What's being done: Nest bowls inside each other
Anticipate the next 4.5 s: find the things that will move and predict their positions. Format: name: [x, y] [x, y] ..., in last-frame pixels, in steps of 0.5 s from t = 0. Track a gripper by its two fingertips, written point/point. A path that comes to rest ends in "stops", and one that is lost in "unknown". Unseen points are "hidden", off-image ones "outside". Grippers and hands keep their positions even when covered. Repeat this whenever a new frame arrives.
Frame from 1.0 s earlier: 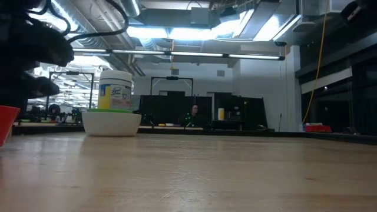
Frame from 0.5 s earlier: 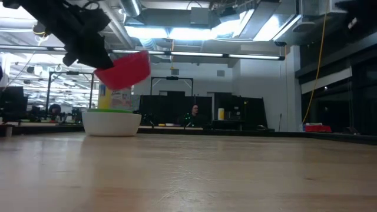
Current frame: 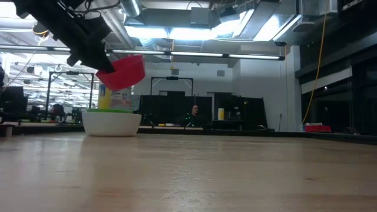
red bowl: [121, 73] [109, 80] [110, 92] [111, 104] [118, 114] [123, 117] stops
green bowl: [110, 120] [110, 120] [111, 120] [112, 120] [117, 120] [121, 121] stops
robot's left gripper: [114, 73]/[114, 73] [101, 78]/[101, 78] [104, 102]/[104, 102] [99, 103]/[99, 103] [124, 101]/[126, 100] [112, 32]/[113, 29] [98, 39]/[96, 35] [98, 45]/[96, 42] [99, 54]/[96, 52] [103, 59]/[102, 57]
robot's right gripper: outside outside [326, 2]/[325, 4] [316, 10]/[315, 10] [319, 12]/[318, 12] [310, 23]/[307, 25] [304, 34]/[302, 38] [296, 53]/[293, 57] [302, 47]/[295, 53] [300, 49]/[293, 55]

